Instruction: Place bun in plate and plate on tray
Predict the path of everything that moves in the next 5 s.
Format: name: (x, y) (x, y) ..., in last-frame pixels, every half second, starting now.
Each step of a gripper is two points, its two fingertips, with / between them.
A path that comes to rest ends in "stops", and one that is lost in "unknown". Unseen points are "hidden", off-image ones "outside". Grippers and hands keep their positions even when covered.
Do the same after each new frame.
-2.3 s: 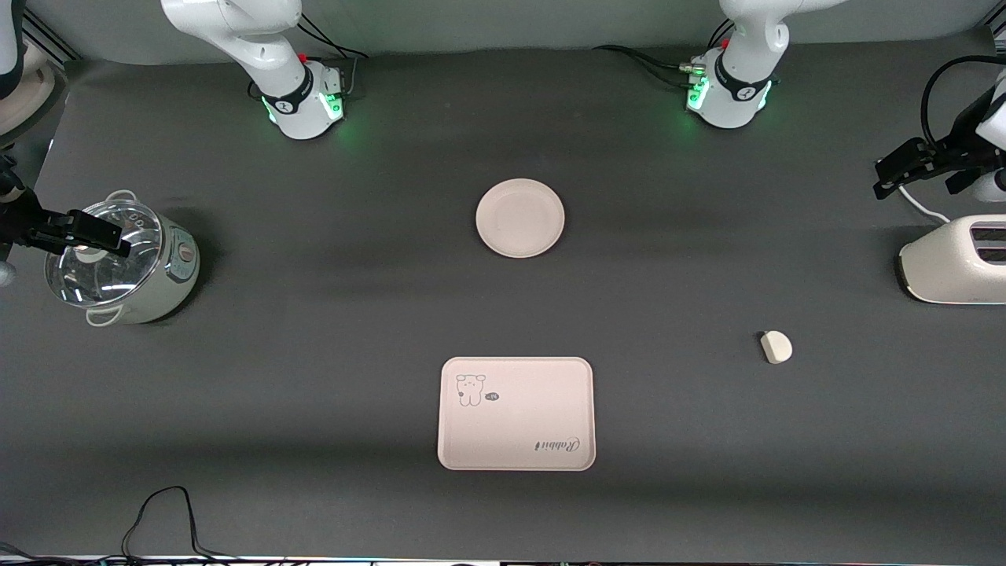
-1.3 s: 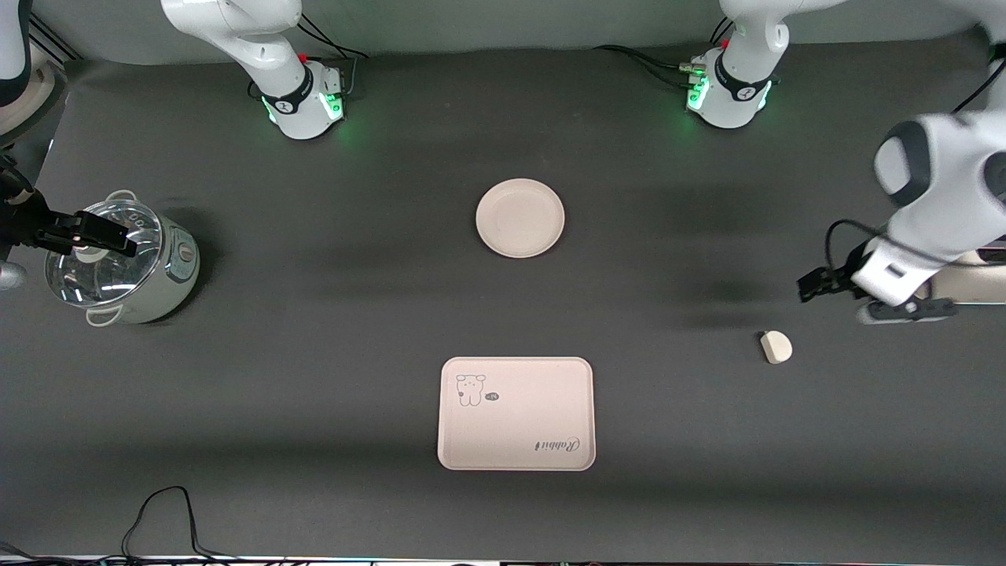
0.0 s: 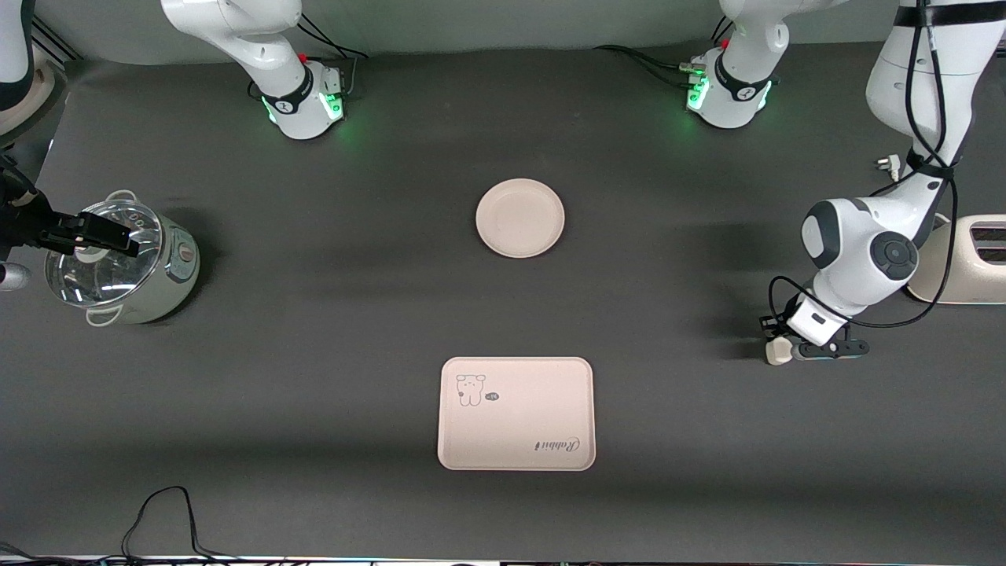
white bun: (778, 349) (760, 304) (741, 258) (627, 200) (542, 191) (521, 198) (521, 206) (520, 214) (520, 214) hidden (520, 214)
robot's left gripper: (768, 338)/(774, 337) (776, 332)/(781, 331) (739, 250)/(746, 249) (611, 184)/(617, 182) (518, 175)/(525, 174) (510, 198)/(516, 197) (512, 202)/(519, 201) (508, 207)/(523, 203) (501, 216)/(538, 206) (526, 249)/(568, 235) (666, 267)/(716, 248)
robot's right gripper: (76, 249)/(134, 251) (76, 249)/(134, 251) (76, 249)/(134, 251) (76, 249)/(134, 251) (77, 249)/(134, 251) (79, 250)/(136, 252) (81, 250)/(138, 252) (81, 250)/(138, 252) (83, 249)/(140, 251) (96, 249)/(153, 249) (186, 219)/(245, 218)

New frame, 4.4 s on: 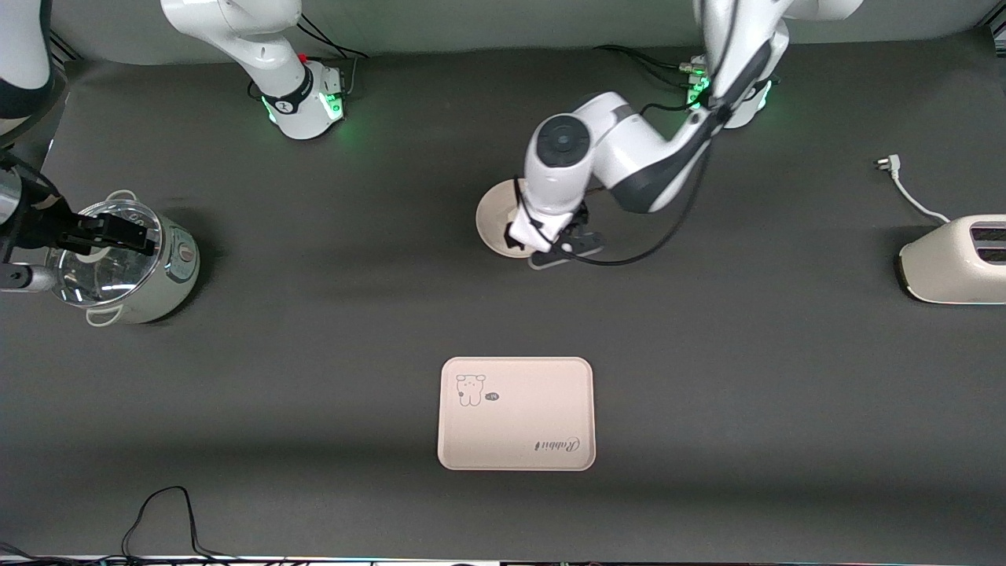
robot's left gripper: (520, 245)/(562, 232) (643, 265)/(693, 247) (783, 274)/(837, 253) (875, 253)/(935, 236) (861, 247)/(923, 233) (863, 252)/(926, 240) (862, 257)/(925, 245) (862, 258)/(926, 247) (858, 257)/(923, 247) (862, 256)/(929, 248) (865, 260)/(932, 253)
robot's right gripper: (91, 249)/(148, 250) (171, 226)/(230, 224) (327, 158)/(385, 158) (410, 110)/(465, 108) (427, 145)/(477, 141) (436, 192)/(479, 186) (452, 216)/(490, 210) (453, 227)/(489, 222) (458, 221)/(494, 216) (471, 224)/(488, 221) (479, 222)/(481, 222)

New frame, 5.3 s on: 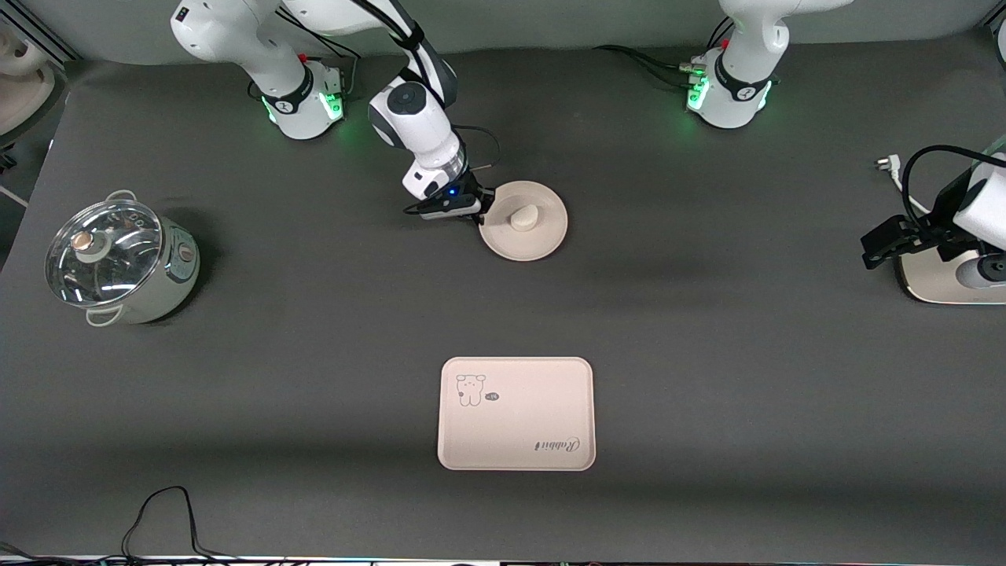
white bun: (523, 217) (521, 214) (525, 230) (531, 327) (530, 377) (530, 412) stops
round pale plate: (523, 220) (521, 217) (523, 235) (529, 330) (529, 380) (528, 415) stops
robot's right gripper: (479, 222)/(481, 222) (470, 217)/(472, 217) (472, 234)/(473, 234) (474, 328)/(475, 328) (475, 395)/(477, 395) (478, 405)/(479, 406) (474, 404)/(485, 406) (454, 387)/(495, 395) (362, 330)/(412, 342) (177, 278)/(231, 281) (87, 255)/(145, 255)

